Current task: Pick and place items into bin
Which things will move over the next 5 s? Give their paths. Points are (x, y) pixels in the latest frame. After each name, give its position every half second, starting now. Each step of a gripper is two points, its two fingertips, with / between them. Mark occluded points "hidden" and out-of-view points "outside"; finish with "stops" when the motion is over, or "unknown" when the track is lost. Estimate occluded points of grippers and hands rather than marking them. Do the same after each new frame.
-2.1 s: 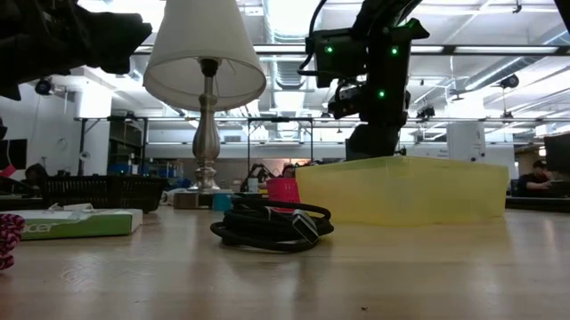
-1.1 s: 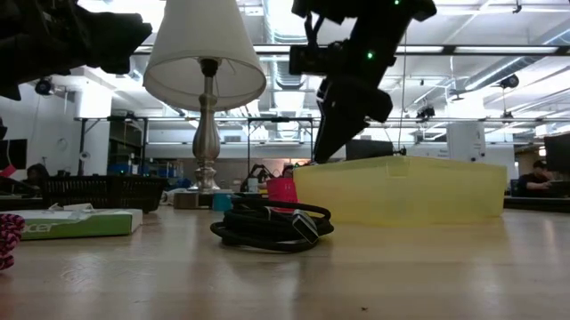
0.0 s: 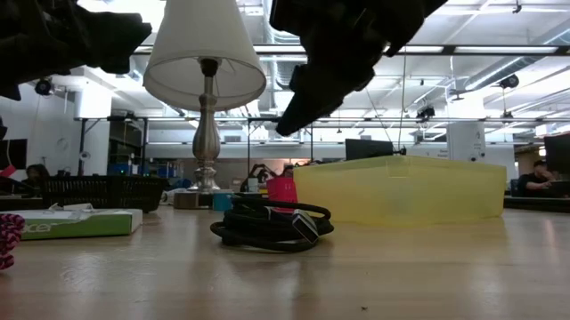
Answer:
coiled black cable: (273, 226) (273, 226) (273, 226) (273, 226) (273, 226) (273, 226) (273, 226) (267, 226) (266, 221) (272, 206) (296, 145)
robot's right gripper: (286, 125)/(281, 133) (302, 103)/(282, 116) (318, 148)/(295, 152) (311, 148)/(287, 150) (265, 153)/(244, 152) (323, 205)/(296, 199) (310, 205)/(285, 196) (298, 255)/(268, 242) (291, 246)/(278, 242) (296, 222)/(294, 221) (308, 154)/(307, 154)

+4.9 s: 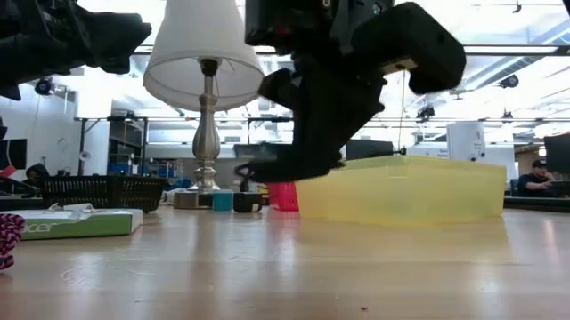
coiled black cable: (289, 164) (322, 69) (378, 124) (375, 141) (386, 166) (402, 193) (408, 204) stops
robot's left gripper: (154, 32)/(145, 26) (154, 32)/(145, 26) (154, 32)/(145, 26) (154, 32)/(145, 26) (154, 33)/(145, 26) (154, 33)/(145, 26) (154, 33)/(145, 26) (156, 37)/(147, 31) (161, 26)/(151, 18) outside (217, 23)/(204, 10)
robot's right gripper: (306, 173)/(304, 173) (335, 80)/(334, 80) (384, 135)/(383, 135) (375, 138)/(372, 139) (374, 137)/(368, 139) (345, 105)/(336, 111) (373, 13)/(361, 20) (396, 25)/(384, 26) (381, 43)/(375, 39) (379, 56)/(374, 51) (378, 61)/(374, 55)

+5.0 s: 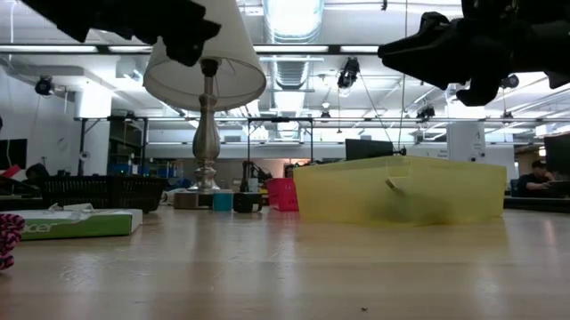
pink braided cable: (5, 240) (5, 240) (5, 240) (5, 240) (5, 240) (5, 240) (5, 240) (5, 240) (5, 240) (3, 233) (52, 134)
robot's left gripper: (217, 23)/(204, 10) (181, 63)/(175, 35) (111, 73)/(117, 45) (80, 72)/(85, 41) outside/(5, 72) outside outside outside outside outside outside
robot's right gripper: (378, 61)/(374, 55) (372, 72)/(371, 65) (372, 71)/(371, 65) (372, 72)/(371, 65) (372, 72)/(371, 65) (371, 75)/(370, 69) (371, 76)/(370, 70) stops

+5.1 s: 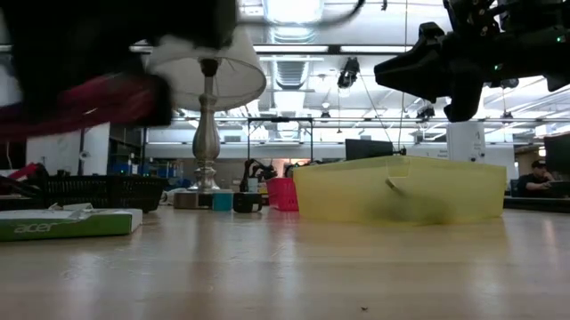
pink braided cable: (64, 109) (305, 84) (340, 70) (353, 68) (357, 109) (386, 157) (399, 173) stops
robot's left gripper: (55, 118)/(52, 115) (319, 48)/(318, 48) (350, 35)/(350, 35) (359, 38)/(359, 38) (353, 59)/(353, 60) (353, 71)/(353, 77) (313, 90)/(312, 91) (263, 124)/(265, 120) (220, 139)/(223, 128) (166, 141)/(166, 129) (180, 138)/(182, 127)
robot's right gripper: (372, 80)/(371, 74) (372, 80)/(370, 74) (372, 80)/(370, 74) (372, 80)/(370, 74) (372, 80)/(370, 74) (372, 80)/(370, 74) (372, 80)/(370, 74) (372, 80)/(370, 74) (372, 80)/(370, 74) (372, 80)/(370, 74) (396, 26)/(385, 23)

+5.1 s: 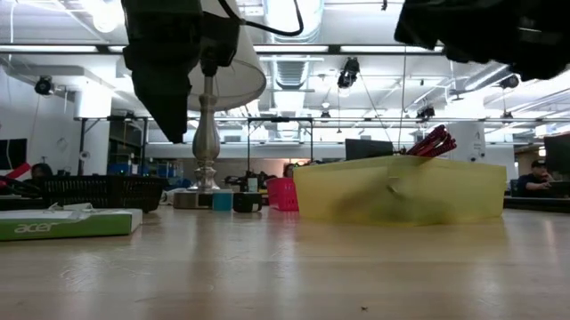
pink braided cable: (397, 174) (397, 174) (382, 181) (370, 202) stops
robot's left gripper: (179, 139)/(182, 128) (167, 154)/(163, 148) (165, 157)/(161, 151) (164, 157)/(161, 151) (142, 158)/(135, 147) (88, 181)/(76, 181) (73, 197)/(61, 201) (86, 199)/(73, 201) (116, 196)/(103, 199) (114, 192)/(97, 188) (110, 200)/(91, 195)
robot's right gripper: (414, 18)/(398, 16) (434, 104)/(411, 102) (405, 148)/(391, 145) (379, 138)/(375, 136) (356, 81)/(351, 78) (356, 82)/(352, 79) (358, 86)/(353, 83) stops

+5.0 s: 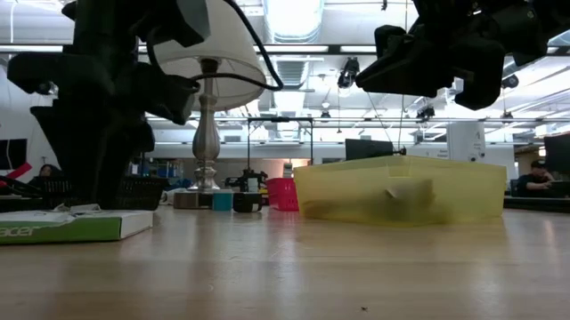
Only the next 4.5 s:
green and white Acer box: (67, 225) (67, 224) (68, 224) (74, 211) (72, 185) (77, 155) (101, 122) (104, 125) (109, 143) (114, 161)
robot's left gripper: (110, 200)/(91, 195) (97, 211)/(78, 208) (95, 221)/(78, 219) (89, 229)/(83, 228) (95, 207)/(94, 207) (109, 145)/(109, 145) (138, 104)/(138, 104) (128, 115)/(128, 115) (136, 134)/(136, 134) (135, 148)/(135, 148)

